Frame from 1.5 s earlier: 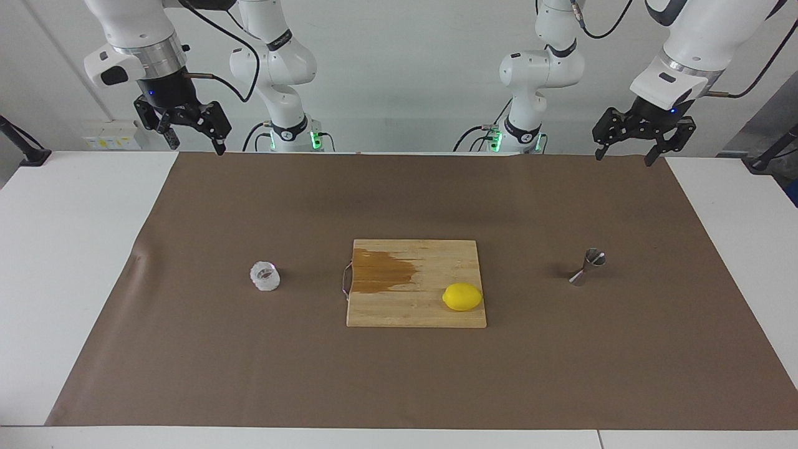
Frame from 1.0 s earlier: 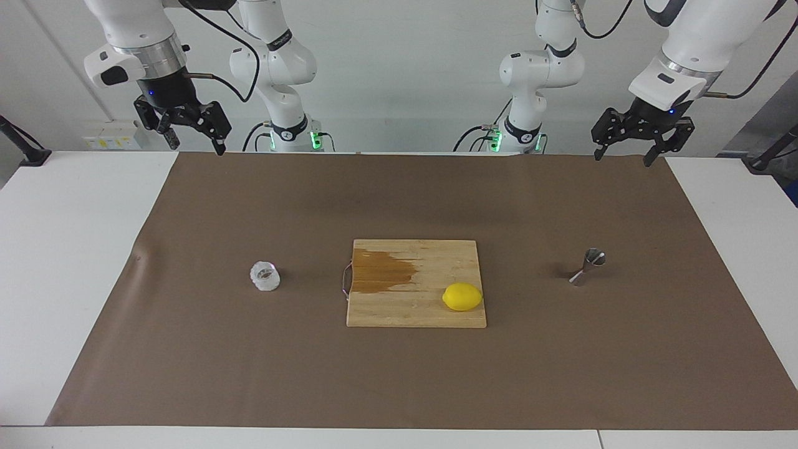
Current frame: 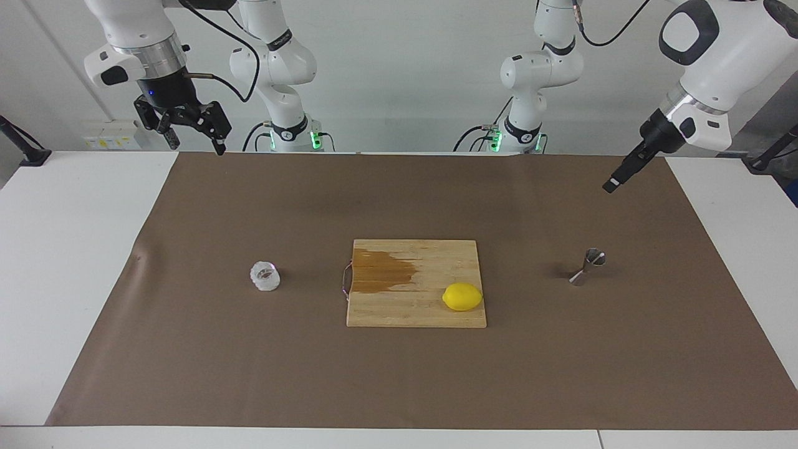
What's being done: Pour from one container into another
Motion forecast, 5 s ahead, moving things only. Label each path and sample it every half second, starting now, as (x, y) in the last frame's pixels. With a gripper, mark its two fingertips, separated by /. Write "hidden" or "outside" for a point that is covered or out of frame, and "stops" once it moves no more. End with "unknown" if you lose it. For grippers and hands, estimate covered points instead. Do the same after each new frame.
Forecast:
metal jigger: (587, 266) (587, 266) (587, 266) (587, 266) (587, 266) (587, 266) (587, 266) (587, 266) (587, 266) (582, 270) (542, 269)
robot's left gripper: (610, 189)/(625, 172) (636, 226)/(618, 197) (638, 257)/(608, 228) (630, 262)/(600, 236) (620, 269)/(589, 244) (613, 271)/(582, 247) (606, 270)/(584, 252) (605, 270)/(584, 253) (601, 268)/(585, 256) (600, 270)/(584, 257) (558, 270)/(542, 254)

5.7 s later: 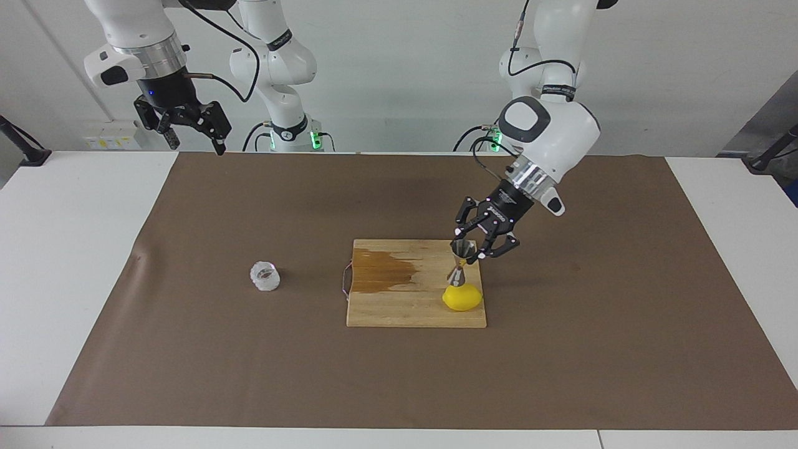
metal jigger: (459, 263) (426, 264) (411, 263) (397, 262) (384, 261) stops
robot's left gripper: (469, 263)/(454, 247) (436, 264)/(422, 250) (405, 263)/(392, 249) (389, 259)/(377, 245) (387, 260)/(376, 247) (395, 263)/(374, 239) (395, 257)/(372, 231) (429, 247)/(417, 217) (478, 247)/(477, 220) (538, 228)/(560, 212) (577, 200)/(617, 197)
robot's right gripper: (177, 146)/(220, 152) (177, 146)/(220, 152) (177, 146)/(220, 152) (177, 146)/(220, 152) (177, 146)/(220, 152) (177, 146)/(220, 152) (177, 146)/(220, 152) (177, 146)/(220, 152) (175, 141)/(220, 142) (179, 176)/(223, 158) (190, 238)/(217, 208)

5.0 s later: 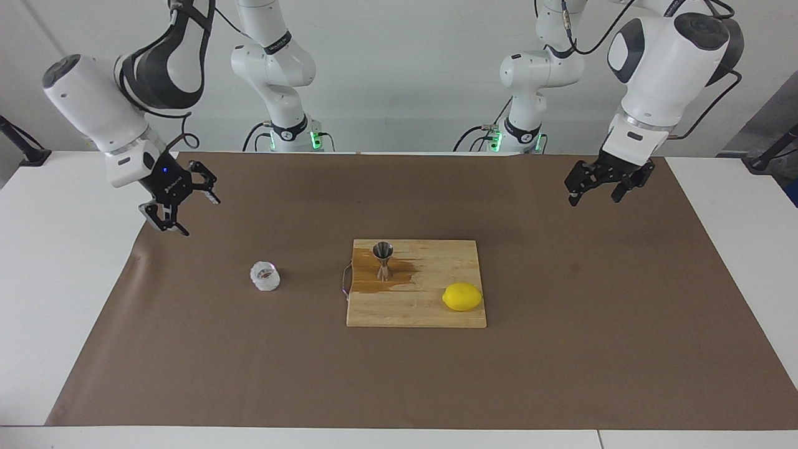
small clear cup: (264, 276) (264, 276) (264, 276) (264, 276) (264, 276) (279, 272) (307, 261) (336, 244) (348, 242) (358, 241) (358, 241)
robot's left gripper: (574, 203)/(614, 199) (588, 177)/(631, 176) (597, 174)/(641, 175) (609, 172)/(653, 174) (614, 171)/(658, 172) (617, 163)/(661, 164) stops
robot's right gripper: (188, 233)/(217, 204) (228, 283)/(243, 252) (255, 288)/(265, 257) (257, 292)/(267, 261) (261, 295)/(271, 266) (277, 290)/(281, 273) (312, 274)/(318, 256) (335, 258)/(340, 241) (344, 257)/(350, 241) (350, 255)/(354, 240) (353, 254)/(356, 239)

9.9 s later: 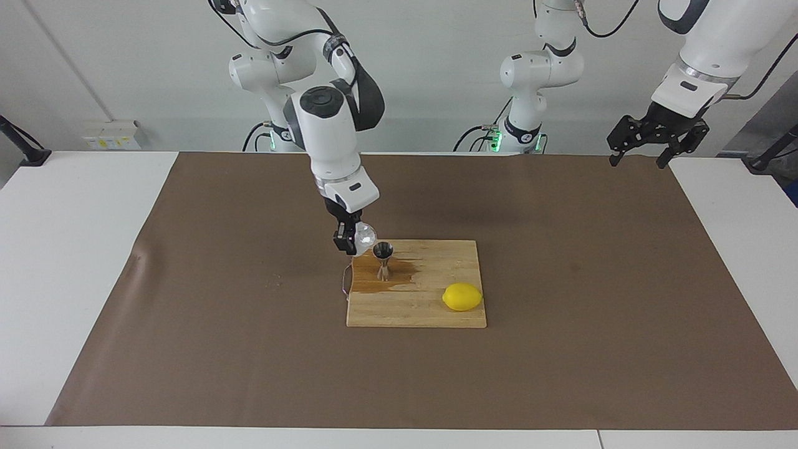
small clear cup: (360, 237) (333, 249) (284, 256) (264, 268) (270, 275) stops
robot's right gripper: (352, 253)/(356, 238) (332, 267)/(336, 250) (282, 271)/(287, 254) (265, 282)/(270, 267) (271, 290)/(277, 271) (266, 279)/(279, 249) (252, 258)/(274, 228) (242, 221)/(275, 200) (212, 172)/(252, 166) (175, 135)/(220, 134) (168, 153)/(214, 152)

